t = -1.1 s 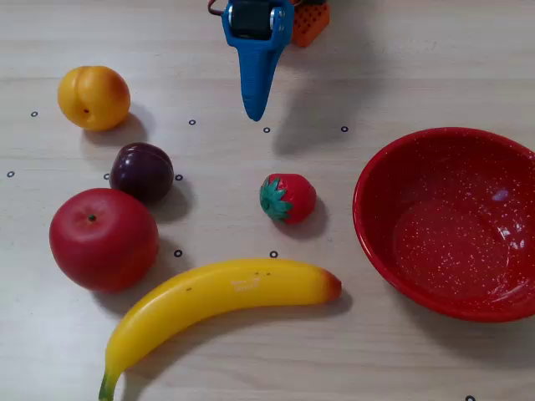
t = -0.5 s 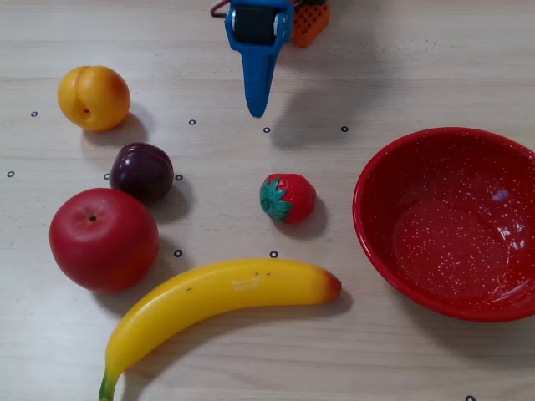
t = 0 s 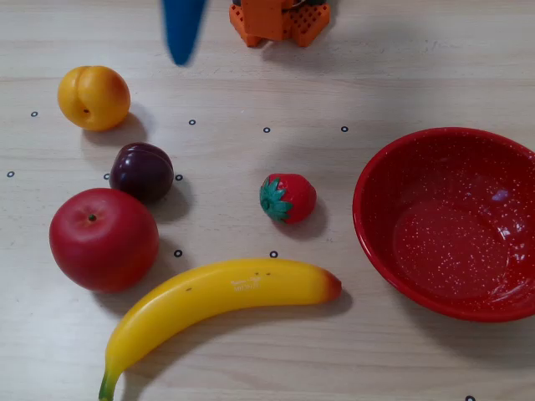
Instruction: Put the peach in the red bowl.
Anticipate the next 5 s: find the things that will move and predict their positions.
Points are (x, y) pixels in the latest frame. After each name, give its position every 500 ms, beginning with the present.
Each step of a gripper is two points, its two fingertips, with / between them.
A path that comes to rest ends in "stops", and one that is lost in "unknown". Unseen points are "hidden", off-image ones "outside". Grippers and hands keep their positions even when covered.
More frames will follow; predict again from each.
yellow-orange peach: (94, 98) (94, 98) (94, 98) (94, 98) (94, 98) (94, 98) (94, 95) (96, 91) (76, 75) (51, 55) (104, 26)
blue gripper: (181, 63)/(184, 58) (85, 45)/(102, 25) (58, 80)/(88, 29) (78, 108)/(101, 49) (92, 120)/(104, 62) (99, 127)/(109, 69) (102, 131)/(109, 74) (103, 133)/(107, 75) (80, 119)/(88, 62) (50, 103)/(66, 46) (104, 74)/(112, 25)

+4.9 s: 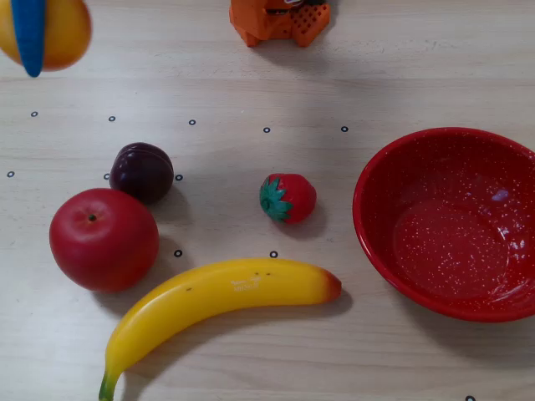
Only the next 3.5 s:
yellow-orange peach: (42, 25) (351, 30) (464, 116) (451, 194) (446, 247) (432, 240) (420, 224) (419, 224)
blue gripper: (33, 75)/(52, 25) (387, 70)/(353, 23) (491, 175)/(433, 110) (498, 223)/(418, 152) (448, 154)/(408, 123) (306, 50)/(301, 43) (248, 67)/(250, 61) (251, 105)/(252, 96)

